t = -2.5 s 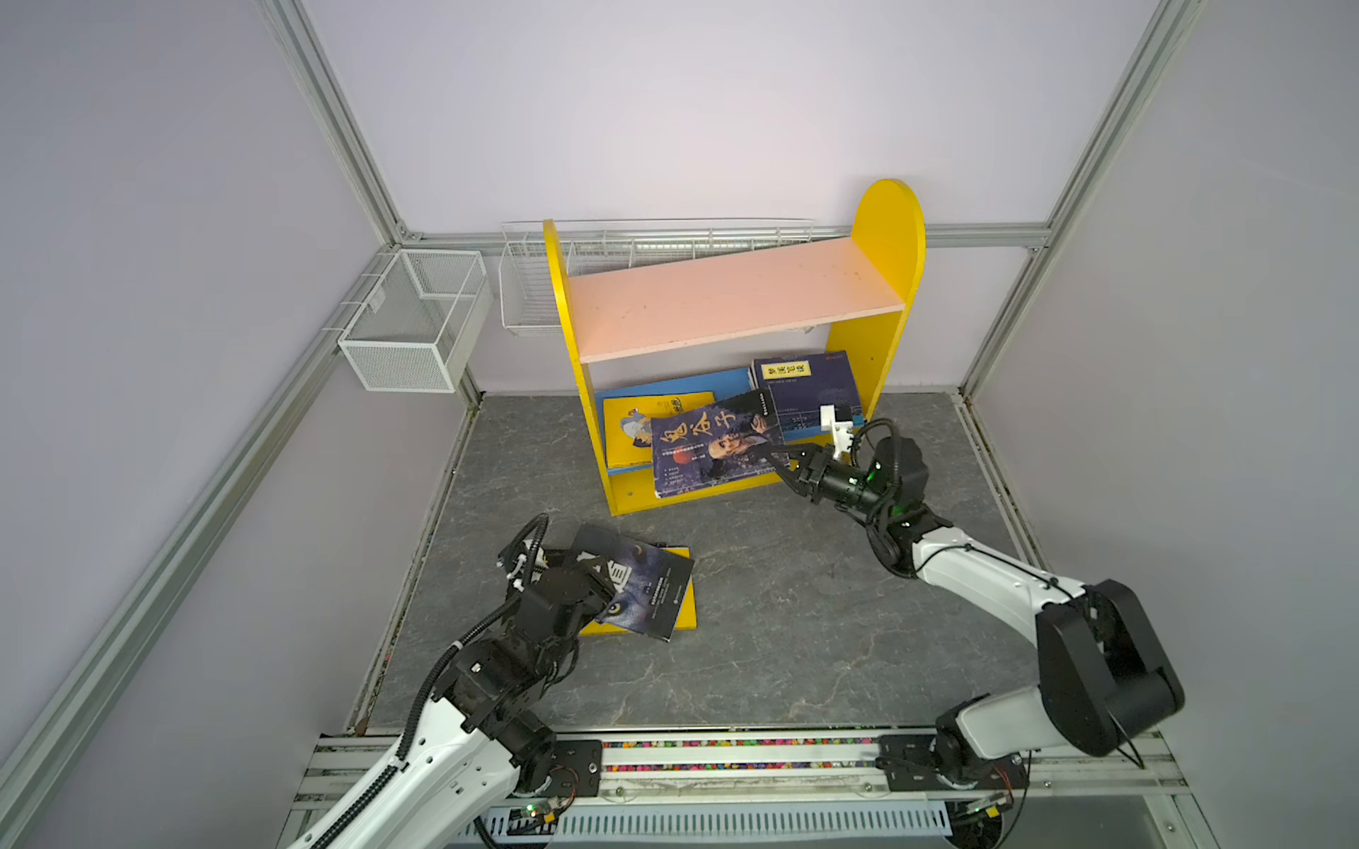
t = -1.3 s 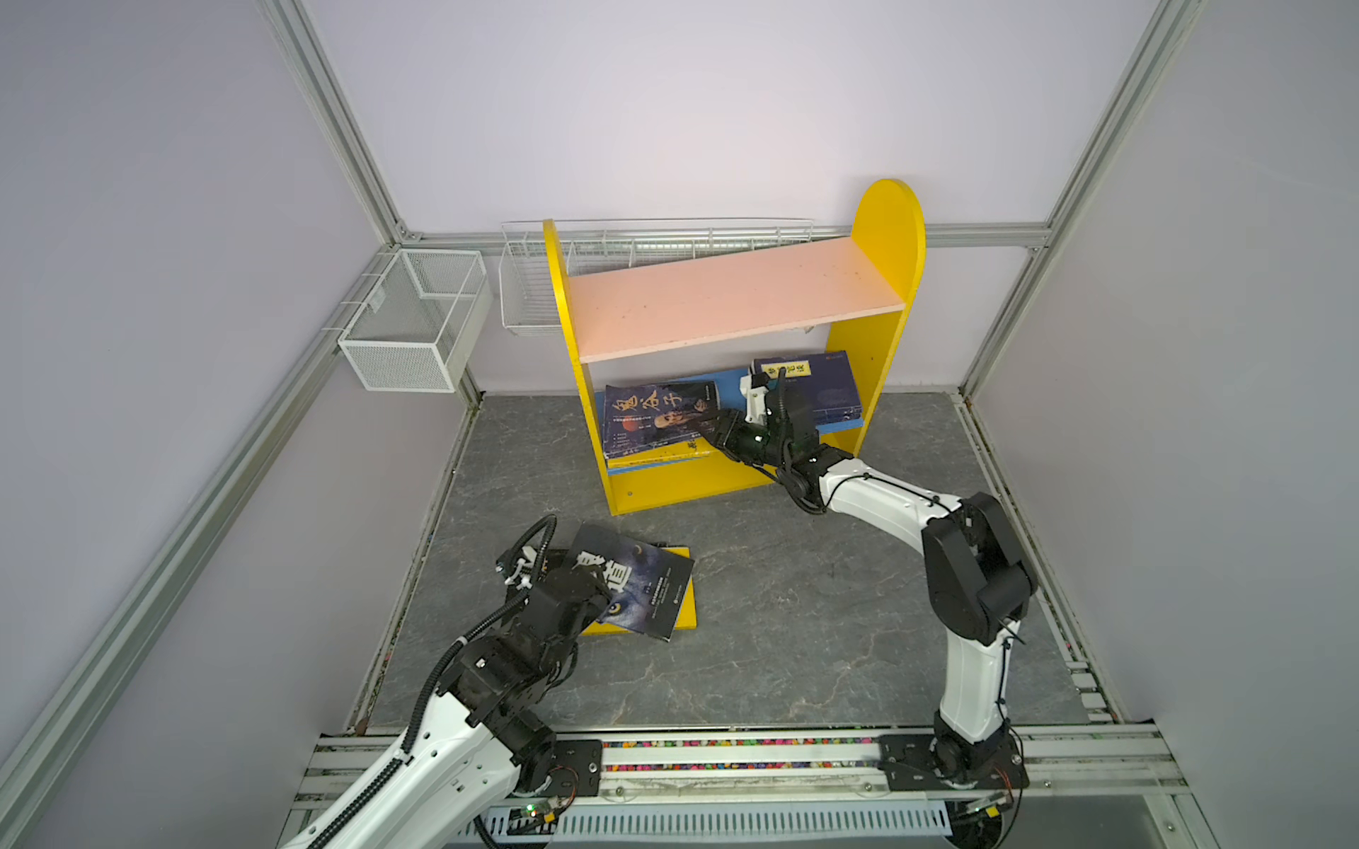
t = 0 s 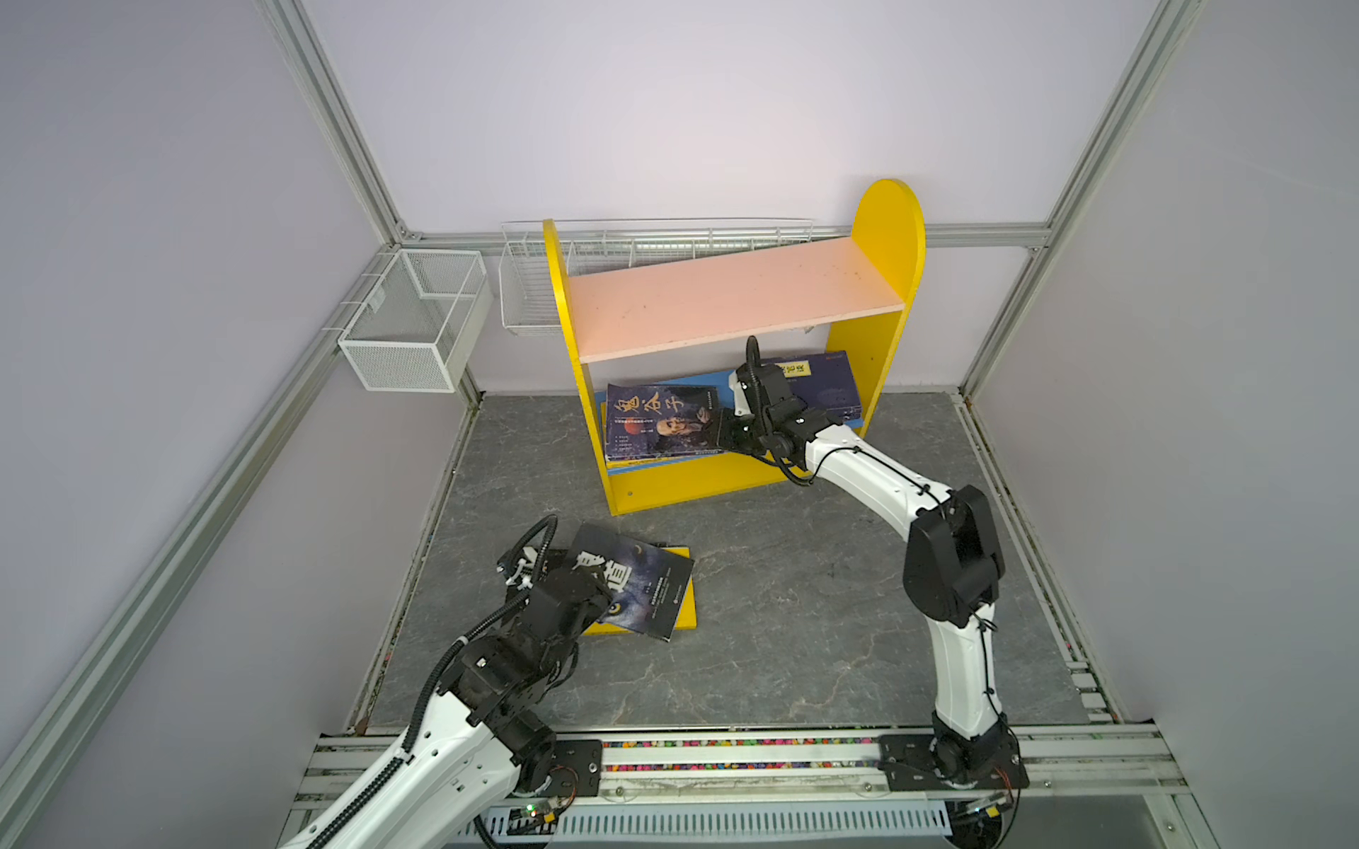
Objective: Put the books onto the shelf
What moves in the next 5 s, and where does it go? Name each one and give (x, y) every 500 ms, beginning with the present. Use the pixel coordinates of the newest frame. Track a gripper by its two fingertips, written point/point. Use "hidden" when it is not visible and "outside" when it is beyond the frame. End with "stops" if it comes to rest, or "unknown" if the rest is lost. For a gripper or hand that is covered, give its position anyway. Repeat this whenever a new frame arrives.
left gripper: (597, 569)/(609, 599) (598, 570)/(611, 599) (601, 571)/(614, 601) (601, 571)/(614, 601) (601, 571)/(614, 601) (594, 571)/(605, 600) (584, 573)/(592, 600) (583, 576)/(590, 601) (581, 572)/(584, 596) stops
right gripper: (713, 422)/(716, 439) (708, 427)/(712, 444) (707, 435)/(713, 452) (708, 440)/(717, 459) (708, 442)/(719, 461) (707, 470)/(722, 487) (696, 543)/(714, 560) (676, 584)/(691, 605) (674, 585)/(687, 607) (680, 581)/(691, 601) (695, 570)/(704, 585)

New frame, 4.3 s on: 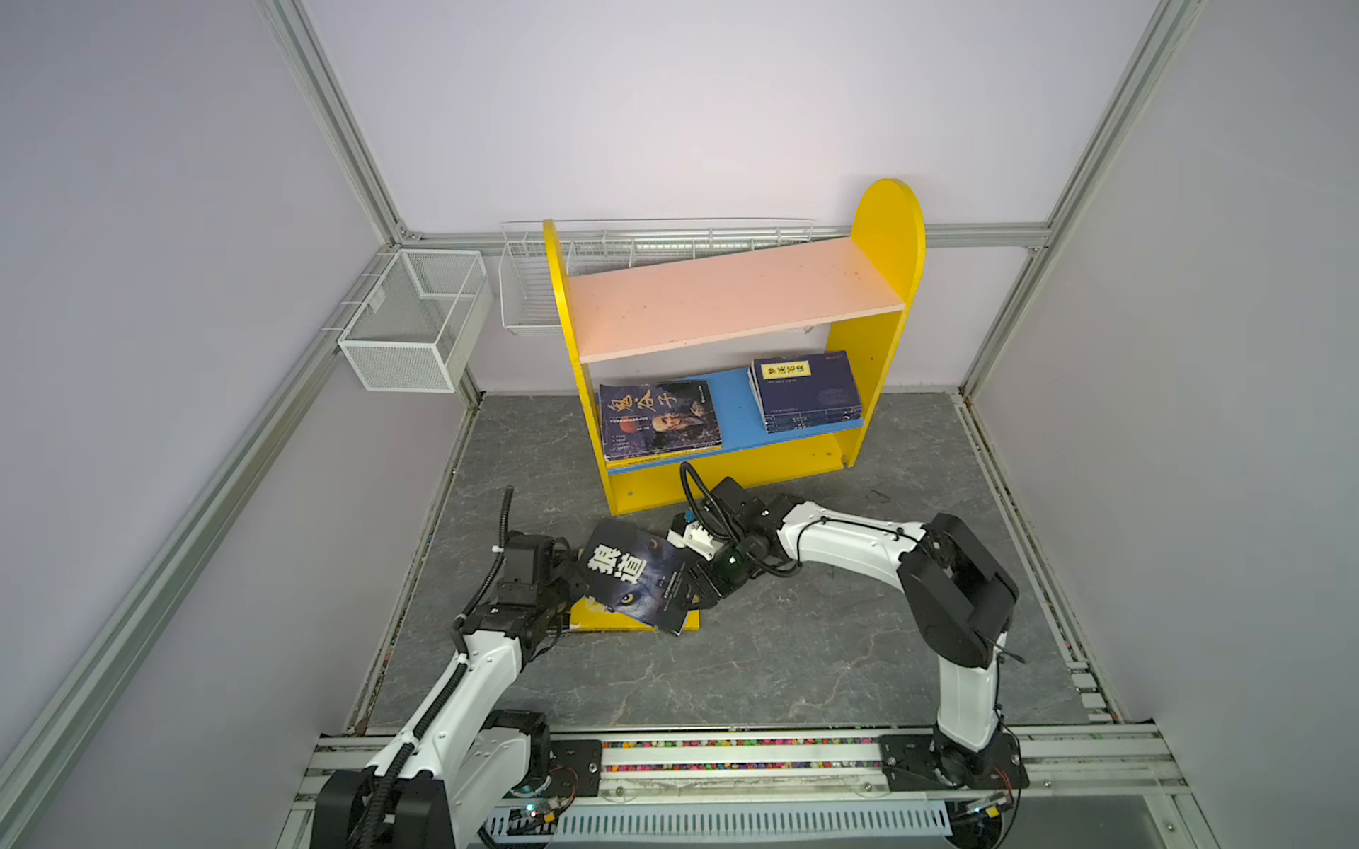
dark wolf book: (635, 575) (641, 575) (637, 554) (632, 543) (629, 533) (629, 523) (639, 509) (673, 468) (694, 417) (677, 402) (666, 395)
left gripper: (582, 569)/(584, 594) (582, 565)/(584, 592) (571, 562)/(571, 590) (568, 553)/(571, 588) (567, 545)/(571, 586) (567, 542)/(572, 583) (574, 544)/(580, 582) (582, 551)/(588, 585) (583, 562)/(589, 592) stops
right gripper: (673, 586)/(686, 607) (690, 573)/(699, 592) (703, 565)/(711, 575) (692, 553)/(701, 568) (680, 541)/(690, 560) (674, 533)/(679, 551) (685, 516)/(690, 531) (720, 477)/(724, 491) (742, 426)/(746, 439) (724, 410)/(728, 423) (710, 399)/(715, 415)

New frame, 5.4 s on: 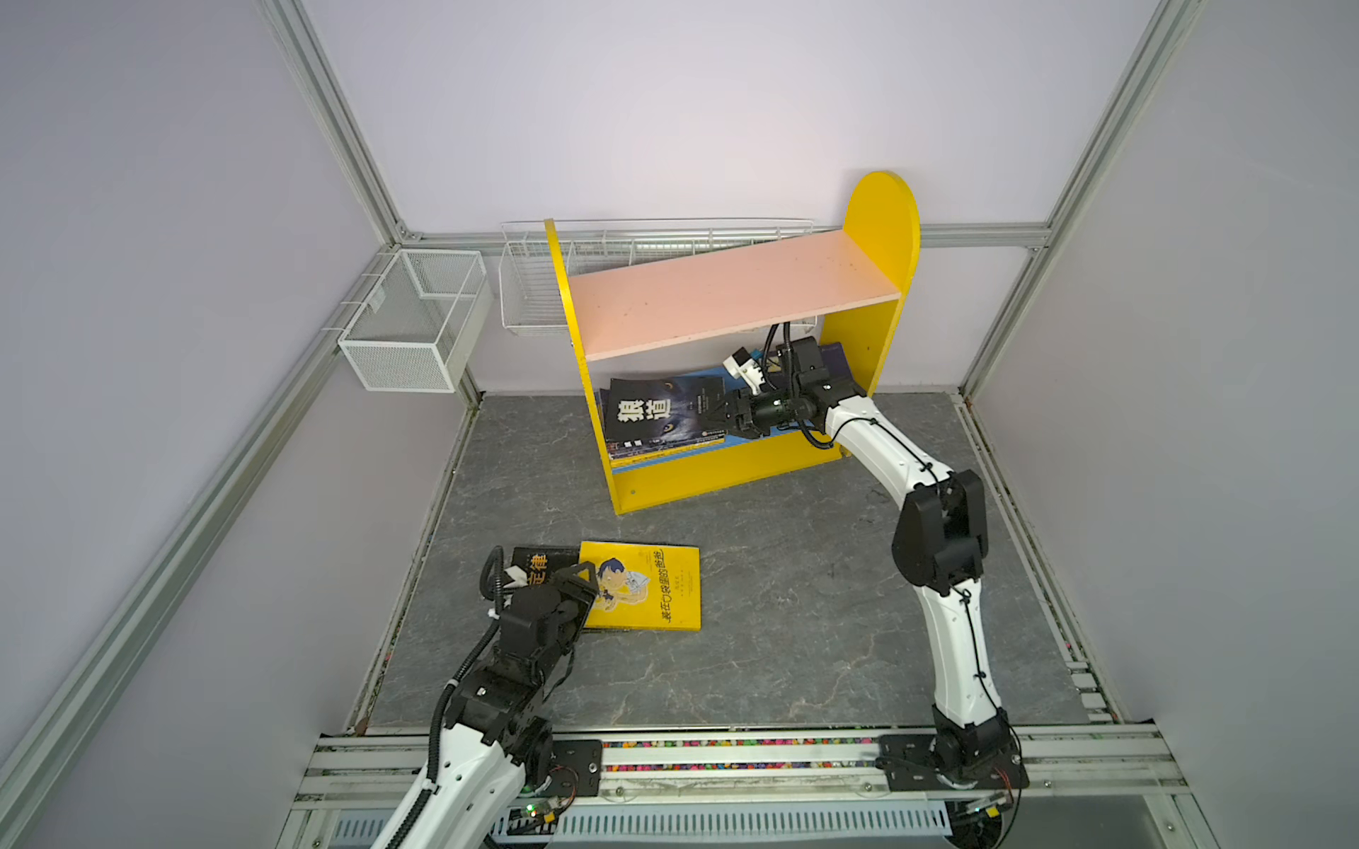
left gripper: (588, 565)/(595, 594) (590, 562)/(595, 594) (592, 562)/(597, 594) (592, 565)/(597, 595) (592, 568)/(597, 600) (592, 572)/(597, 602) (592, 573)/(597, 603) (587, 572)/(592, 601) (581, 576)/(587, 602) (585, 584)/(595, 608) (583, 596)/(592, 618)
right gripper: (703, 403)/(709, 422) (703, 416)/(709, 435) (711, 427)/(722, 446) (716, 431)/(732, 448) (723, 431)/(739, 451) (719, 421)/(733, 437) (714, 415)/(727, 431) (735, 424)/(749, 446) (715, 531)/(724, 548) (691, 571)/(688, 602) (683, 568)/(678, 590)

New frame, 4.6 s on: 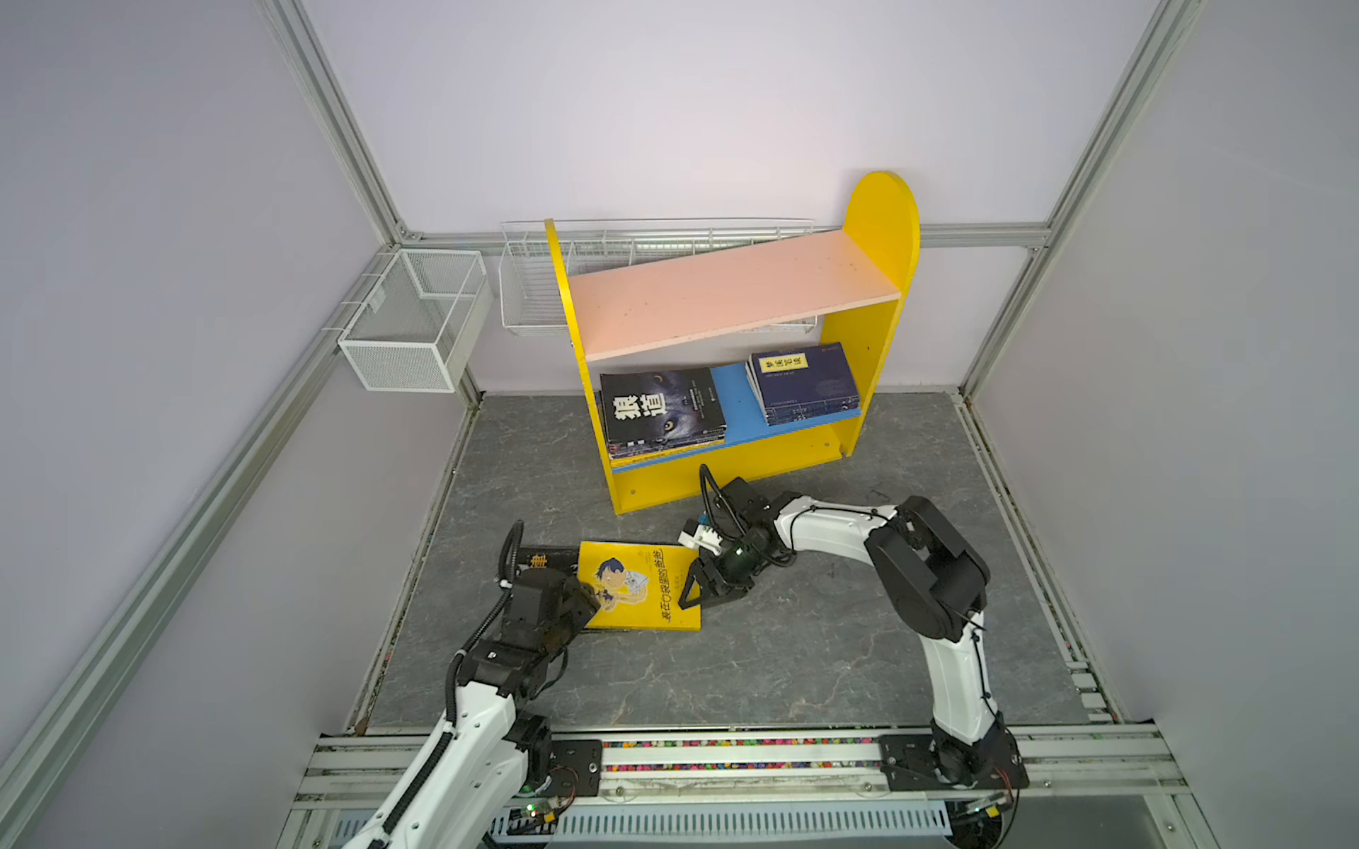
yellow cartoon book: (639, 586) (635, 575) (641, 553) (645, 532) (640, 520) (635, 507) (643, 507) (700, 495) (697, 422) (664, 397) (659, 395)
left gripper: (586, 586)/(597, 609) (582, 599)/(590, 620) (589, 576)/(590, 606) (594, 556)/(590, 593) (593, 548)/(590, 586) (592, 539)/(590, 579) (598, 545)/(598, 583) (597, 557)/(603, 593) (590, 571)/(601, 605) stops
right gripper: (688, 573)/(682, 607) (682, 567)/(677, 586) (696, 540)/(706, 561) (704, 519)/(725, 542) (689, 523)/(707, 545) (673, 526)/(690, 548) (681, 520)/(698, 542) (727, 504)/(747, 524) (732, 443)/(752, 464) (693, 413)/(708, 432) (687, 407)/(704, 428)

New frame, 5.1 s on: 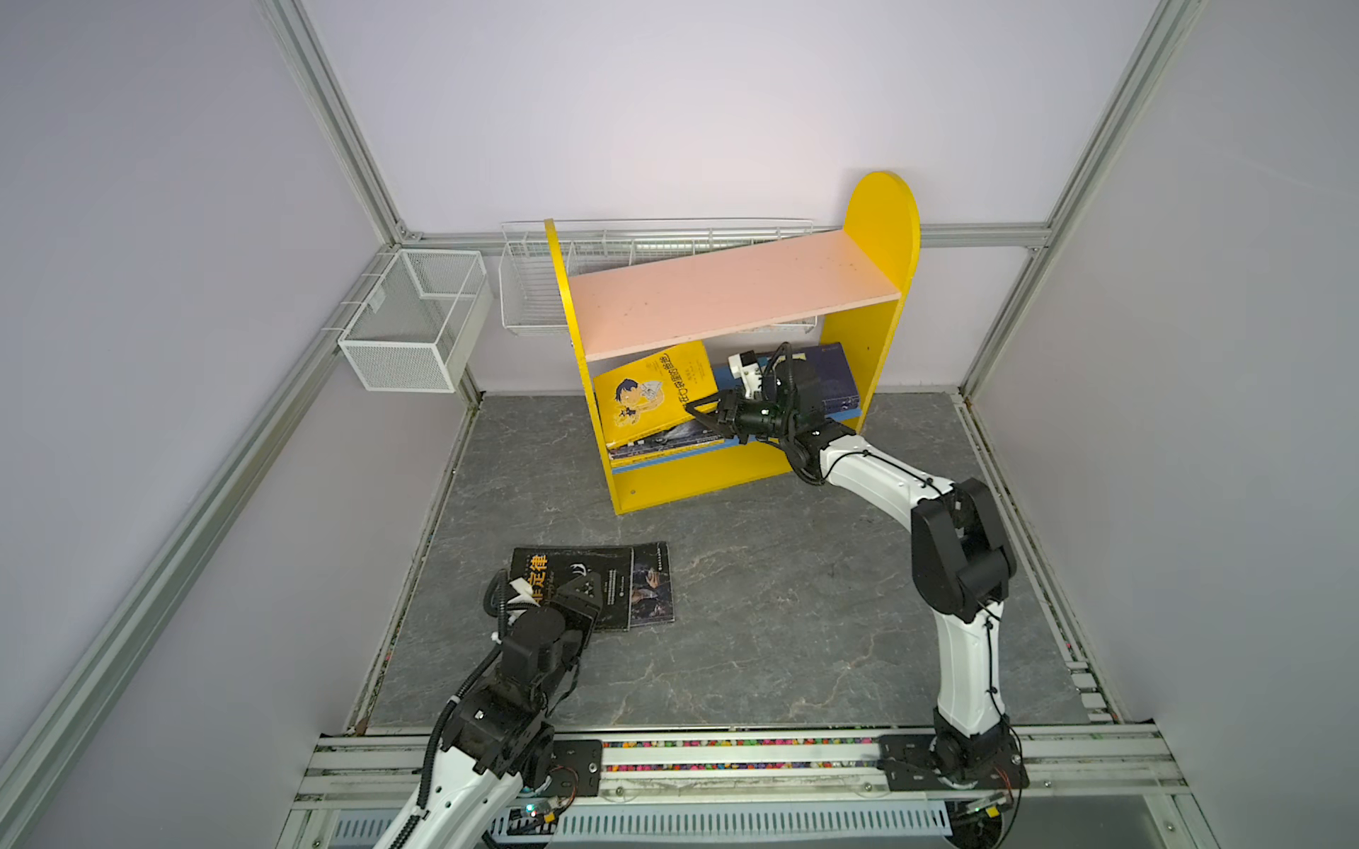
black book with orange title: (569, 588) (569, 588) (569, 588) (569, 588) (569, 588) (569, 588) (569, 588) (569, 588) (569, 588) (571, 587) (596, 576)
left gripper: (586, 575)/(597, 609) (586, 575)/(597, 609) (586, 575)/(597, 609) (586, 575)/(597, 609) (587, 577)/(598, 610) (590, 579)/(601, 612) (592, 583)/(606, 615) (590, 584)/(604, 616) (575, 578)/(584, 611) (552, 571)/(550, 605) (556, 570)/(554, 601)
right gripper: (686, 405)/(703, 427) (686, 406)/(709, 433) (685, 408)/(706, 437) (684, 410)/(703, 441) (692, 428)/(710, 451) (690, 443)/(707, 457) (674, 446)/(692, 456) (665, 444)/(685, 455) (675, 477)/(694, 489) (653, 573)/(666, 596) (668, 566)/(678, 593)

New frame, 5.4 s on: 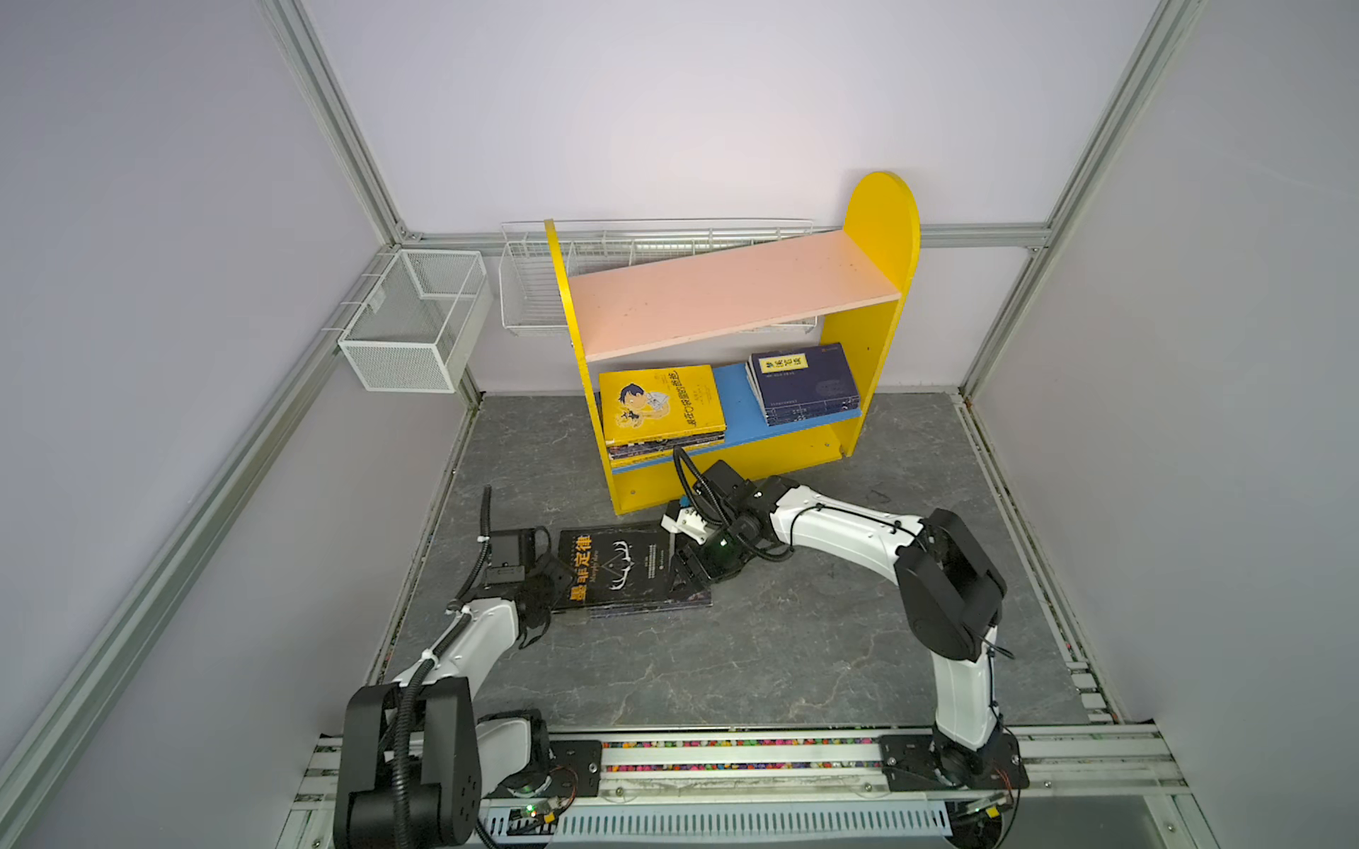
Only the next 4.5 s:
black book with orange title: (616, 567) (646, 562) (649, 560) (661, 549) (668, 543) (653, 531) (646, 520) (647, 513) (680, 517) (707, 467)
purple portrait book: (652, 571) (682, 562) stops
left gripper: (558, 569)/(556, 599) (594, 580)/(601, 604) (599, 581)/(607, 602) (597, 575)/(603, 596) (604, 575)/(601, 594) (594, 572)/(594, 596) (594, 557)/(592, 590) (600, 551)/(599, 583) stops
right gripper: (679, 560)/(688, 590) (711, 538)/(720, 565) (711, 541)/(720, 567) (711, 539)/(722, 565) (711, 543)/(722, 564) (701, 540)/(717, 563) (694, 529)/(716, 551) (694, 520)/(714, 537) (725, 516)/(742, 533) (758, 471)/(777, 488)

